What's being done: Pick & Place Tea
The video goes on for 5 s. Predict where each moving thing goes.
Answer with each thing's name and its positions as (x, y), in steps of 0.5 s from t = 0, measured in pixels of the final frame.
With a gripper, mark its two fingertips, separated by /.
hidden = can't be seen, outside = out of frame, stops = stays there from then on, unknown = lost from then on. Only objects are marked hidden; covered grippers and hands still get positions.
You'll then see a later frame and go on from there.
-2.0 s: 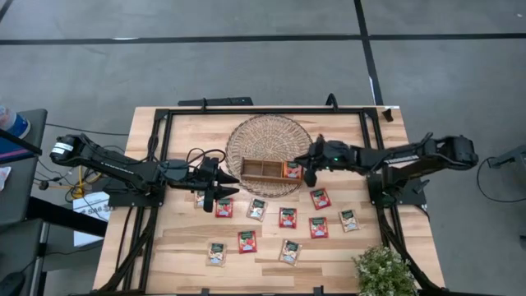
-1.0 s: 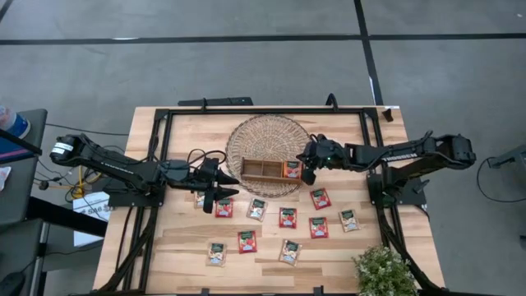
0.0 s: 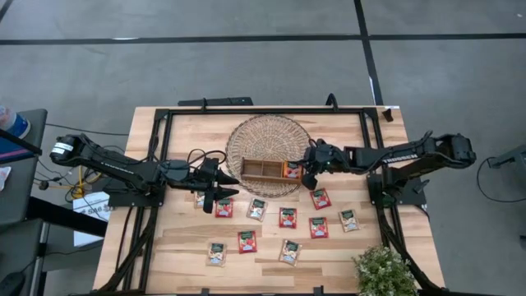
robot's right gripper: (296, 163)/(296, 163) (294, 162)/(294, 162) (294, 164)/(294, 164) (295, 167)/(295, 167) (290, 162)/(290, 162) (284, 172)/(284, 172) (290, 161)/(290, 161) (330, 181)/(330, 181) (334, 205)/(334, 205) (325, 201)/(325, 197) (322, 197)/(322, 187)

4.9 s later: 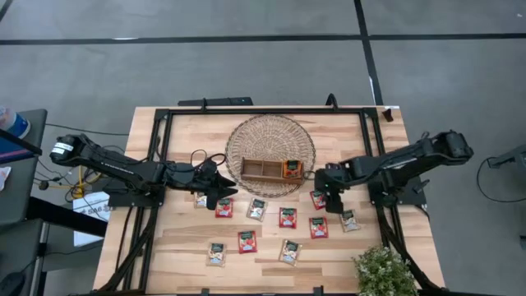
red tea packet: (320, 198) (319, 197) (317, 195) (324, 195) (321, 191) (282, 171) hidden hidden hidden hidden hidden
robot's right gripper: (323, 199)/(323, 190) (321, 197)/(319, 187) (319, 195)/(318, 190) (324, 193)/(324, 193) (326, 189)/(326, 189) (282, 159)/(282, 159) (275, 157)/(275, 157) stops

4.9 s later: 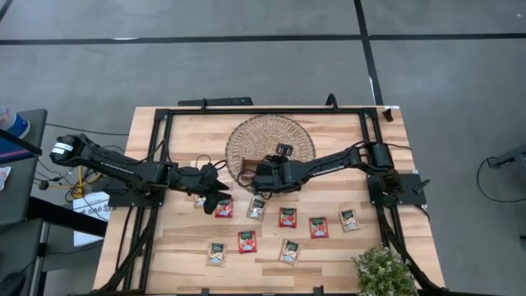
robot's left gripper: (230, 189)/(232, 196) (230, 190)/(231, 197) (230, 190)/(231, 198) (230, 190)/(231, 198) (230, 191)/(231, 198) (230, 200)/(230, 207) (232, 199)/(233, 205) stops
robot's right gripper: (273, 161)/(274, 157) (277, 157)/(277, 154) (275, 161)/(275, 158) (275, 163)/(275, 160) (281, 160)/(281, 156) (308, 189)/(307, 184) (325, 219)/(324, 214) (326, 223)/(324, 214) (324, 227)/(321, 214) (319, 225)/(316, 213) (318, 222)/(316, 215)

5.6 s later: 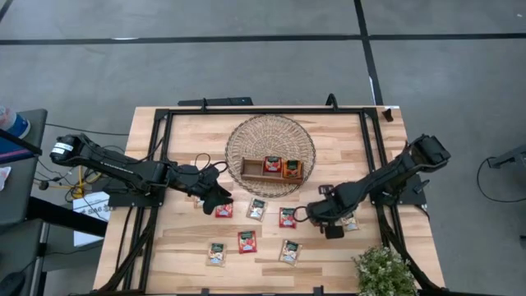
red tea packet: (323, 224) (300, 189) (279, 171) (271, 169) (270, 170) (270, 168) (270, 168) (270, 168) (270, 168) (270, 168) hidden
robot's right gripper: (323, 216)/(323, 216) (305, 187)/(305, 187) (279, 157)/(279, 157) (273, 158)/(273, 158) (274, 161)/(274, 161) (272, 161)/(272, 161) (274, 158)/(274, 158) (273, 159)/(273, 159) (274, 159)/(273, 156) stops

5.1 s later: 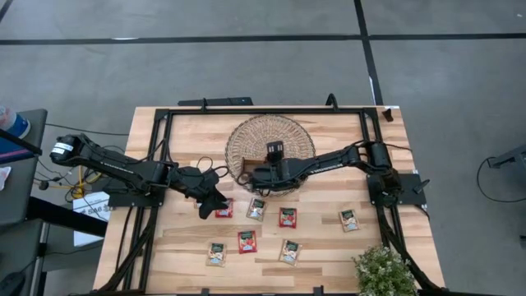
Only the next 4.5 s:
robot's right gripper: (274, 161)/(273, 154) (291, 153)/(290, 145) (300, 192)/(299, 183) (294, 217)/(292, 210) (287, 216)/(286, 209) (287, 214)/(287, 207) (288, 219)/(287, 209) (286, 214)/(286, 208) (289, 214)/(289, 214) (283, 200)/(283, 200)

